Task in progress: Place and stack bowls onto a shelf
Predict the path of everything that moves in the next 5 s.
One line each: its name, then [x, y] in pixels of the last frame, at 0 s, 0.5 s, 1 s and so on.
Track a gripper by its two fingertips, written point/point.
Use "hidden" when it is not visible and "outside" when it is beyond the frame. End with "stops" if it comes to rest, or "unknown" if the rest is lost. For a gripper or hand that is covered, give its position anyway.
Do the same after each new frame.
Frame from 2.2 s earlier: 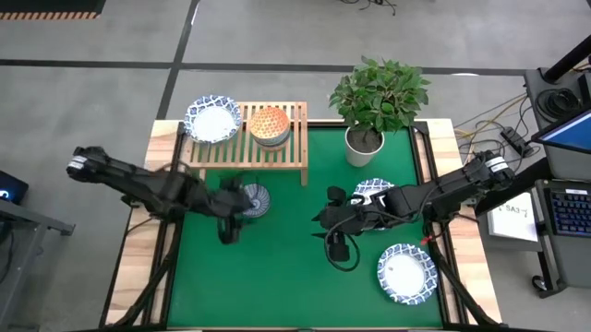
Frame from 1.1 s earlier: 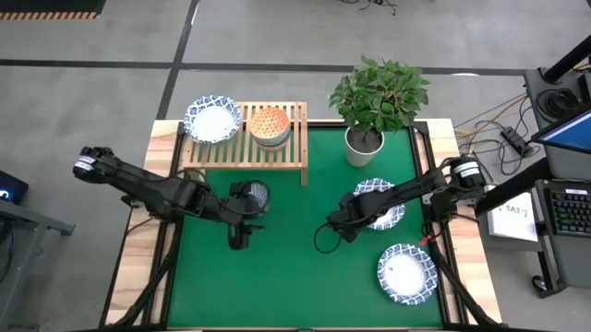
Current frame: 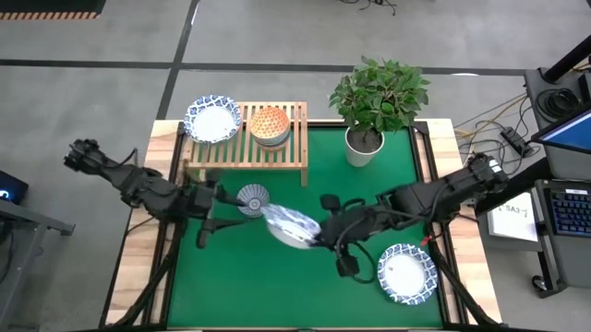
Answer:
blue and white patterned plate: [291, 226] [250, 152] [224, 114] [220, 103] [214, 117] stops
robot's left gripper: [246, 206]/[244, 220] [214, 177]/[211, 193] [182, 149]/[180, 165] [184, 154]/[182, 169] [184, 154]/[182, 169] [215, 176]/[214, 188] [242, 209]/[243, 220] [250, 219]/[251, 229] [251, 212]/[253, 221] [253, 216]/[253, 220] [263, 225]/[263, 225]
robot's right gripper: [311, 246]/[311, 246] [265, 178]/[265, 178] [230, 135]/[231, 135] [227, 124]/[228, 124] [228, 127]/[229, 121] [247, 162]/[247, 157] [285, 222]/[284, 219] [304, 235]/[303, 231] [319, 231]/[318, 227] [327, 229]/[327, 225] [328, 230]/[327, 226]

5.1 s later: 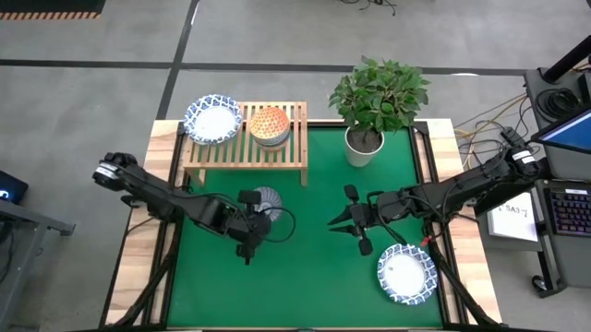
blue striped bowl: [265, 204] [264, 169] [257, 120] [261, 110] [266, 118] stops
blue and white patterned plate: [407, 274] [407, 274] [407, 274] [407, 274] [407, 274] [407, 274] [407, 274] [407, 274] [407, 274] [397, 271] [379, 266]
robot's left gripper: [264, 223]/[264, 224] [262, 191]/[262, 191] [264, 139]/[264, 139] [266, 132]/[266, 133] [270, 130]/[270, 134] [268, 126]/[269, 134] [271, 190]/[269, 199] [256, 244]/[253, 252] [258, 250]/[255, 258] [259, 247]/[257, 255] [263, 247]/[261, 255]
robot's right gripper: [328, 230]/[327, 226] [328, 230]/[327, 226] [328, 230]/[327, 226] [328, 230]/[327, 226] [328, 230]/[327, 226] [327, 229]/[327, 226] [325, 227]/[324, 224] [346, 256]/[348, 253] [375, 271]/[379, 266] [377, 281]/[383, 276] [365, 279]/[365, 279]

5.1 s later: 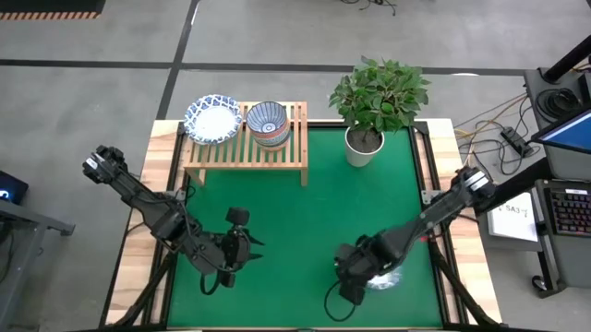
blue and white patterned plate: [377, 266] [303, 257] [285, 250] [259, 219] [226, 168] [202, 114] [201, 101] [213, 117] stops
robot's left gripper: [264, 245]/[262, 254] [269, 249]/[265, 264] [273, 257]/[269, 269] [267, 256]/[267, 256] [229, 196]/[229, 196] [199, 129]/[199, 129] [211, 113]/[211, 113] [221, 116]/[224, 120] [222, 130]/[229, 139] [246, 195]/[244, 206] [241, 207]/[239, 217]
robot's right gripper: [355, 280]/[355, 280] [309, 278]/[309, 278] [301, 270]/[301, 270] [304, 256]/[298, 245] [322, 236]/[316, 222] [316, 241]/[312, 227] [315, 242]/[311, 228] [316, 242]/[311, 228] [316, 243]/[312, 230] [318, 239]/[313, 226] [332, 214]/[328, 202]

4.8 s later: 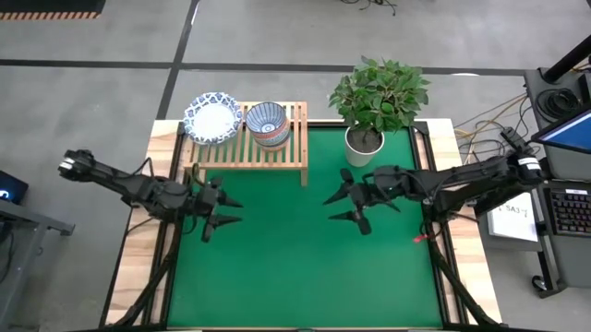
robot's left gripper: [244, 208]/[242, 219] [235, 209]/[234, 213] stops
robot's right gripper: [327, 218]/[322, 205] [341, 209]/[337, 196] [344, 208]/[341, 195] [360, 207]/[358, 196] [373, 209]/[370, 202] [381, 220]/[378, 216] [395, 225]/[392, 221] [403, 226]/[400, 222] [383, 226]/[381, 222] stops

